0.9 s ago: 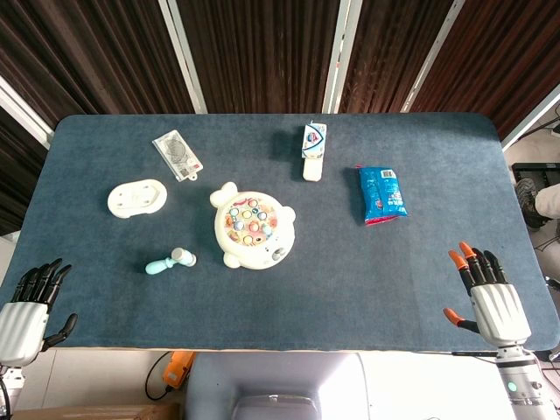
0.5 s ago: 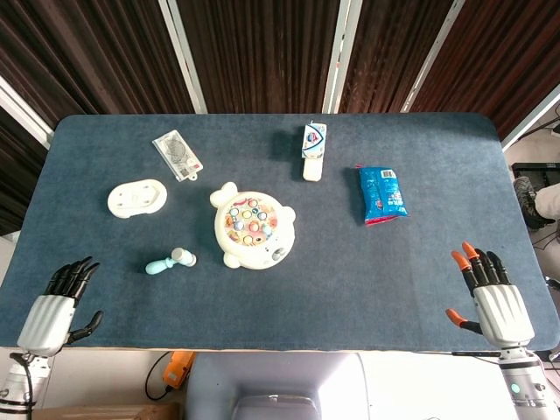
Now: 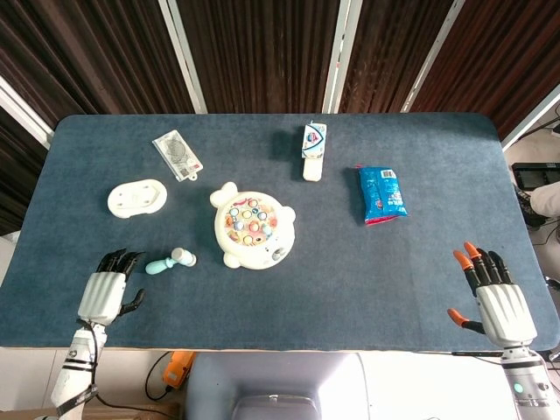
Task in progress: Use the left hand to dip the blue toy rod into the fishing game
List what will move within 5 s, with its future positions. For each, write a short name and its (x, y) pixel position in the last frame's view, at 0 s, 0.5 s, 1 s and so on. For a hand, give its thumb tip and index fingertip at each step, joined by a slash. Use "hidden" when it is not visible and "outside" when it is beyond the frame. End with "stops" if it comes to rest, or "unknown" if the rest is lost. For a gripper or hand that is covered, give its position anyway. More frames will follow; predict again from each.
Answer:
light blue toy hammer rod: (172, 261) (172, 261) (172, 261) (172, 261) (172, 261) (174, 261) (174, 261) (179, 256) (200, 238) (219, 225) (223, 223)
left robot hand: (143, 291)/(143, 253) (162, 278)/(163, 247) (172, 270)/(172, 244) (175, 269)/(175, 244) (178, 267)/(178, 243) (181, 266)/(180, 243) (182, 265)/(181, 244) (186, 261)/(185, 239) (207, 244)/(205, 220) (226, 230)/(225, 206) (230, 226)/(229, 204)
right robot hand: (449, 310)/(454, 251) (450, 311)/(455, 252) (449, 312)/(454, 253) (449, 312)/(455, 252) (451, 311)/(456, 252) (451, 311)/(456, 252) (452, 311)/(456, 252) (452, 312)/(457, 253) (455, 312)/(461, 252) (460, 311)/(467, 251) (463, 311)/(470, 250)

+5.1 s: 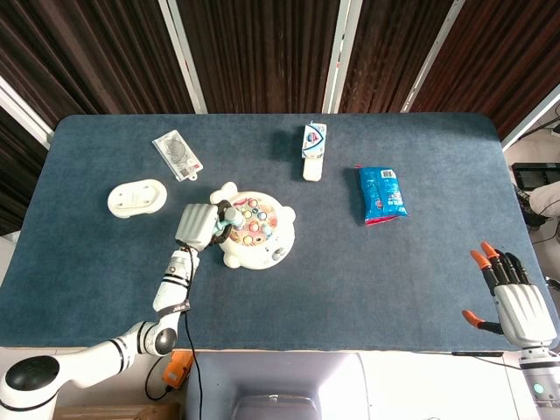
light blue toy hammer rod: (223, 223) (220, 223) (226, 225) (237, 228) (233, 233) (209, 247) (193, 257) (188, 259) stops
left robot hand: (230, 226)/(229, 204) (226, 227)/(225, 204) (233, 228)/(232, 206) (241, 232)/(240, 209) (238, 236)/(238, 214) (214, 251)/(215, 229) (198, 260)/(198, 239) (194, 262)/(193, 241) (192, 262)/(196, 237) (187, 264)/(195, 232) (133, 283)/(136, 244)
right robot hand: (464, 311)/(471, 250) (462, 311)/(469, 250) (464, 310)/(473, 250) (466, 312)/(475, 251) (465, 312)/(474, 252) (457, 315)/(463, 255) (453, 317)/(458, 256) stops

